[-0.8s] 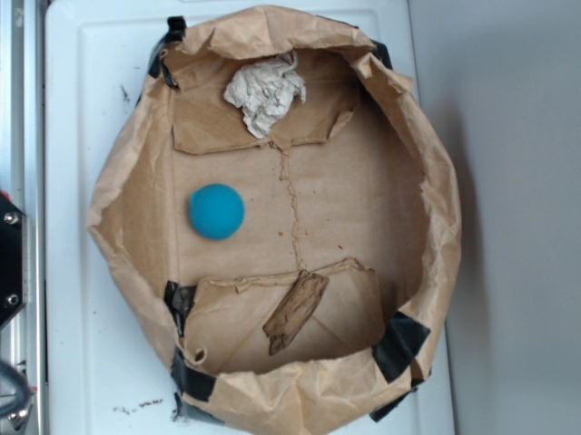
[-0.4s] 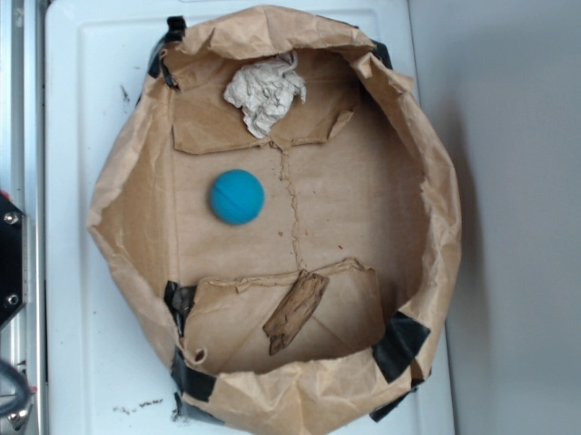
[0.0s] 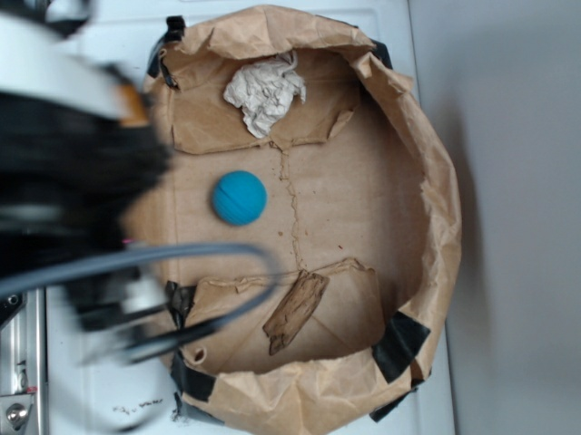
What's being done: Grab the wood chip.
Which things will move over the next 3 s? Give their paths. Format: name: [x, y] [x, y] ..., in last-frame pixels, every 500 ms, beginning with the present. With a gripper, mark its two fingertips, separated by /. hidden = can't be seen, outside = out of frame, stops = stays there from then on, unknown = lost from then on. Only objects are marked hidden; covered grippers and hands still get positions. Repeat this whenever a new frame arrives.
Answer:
brown wood chip: [296, 311] [296, 311] [296, 311] [296, 311] [296, 311] [296, 311] [294, 299]
blue ball: [240, 198] hidden hidden hidden hidden [226, 196] [226, 196]
black robot gripper: [77, 159]/[77, 276] [251, 162]/[251, 276] [250, 201]/[250, 292] [268, 231]/[271, 313] [300, 256]/[307, 328] [296, 283]/[313, 313] [296, 278]/[311, 304]

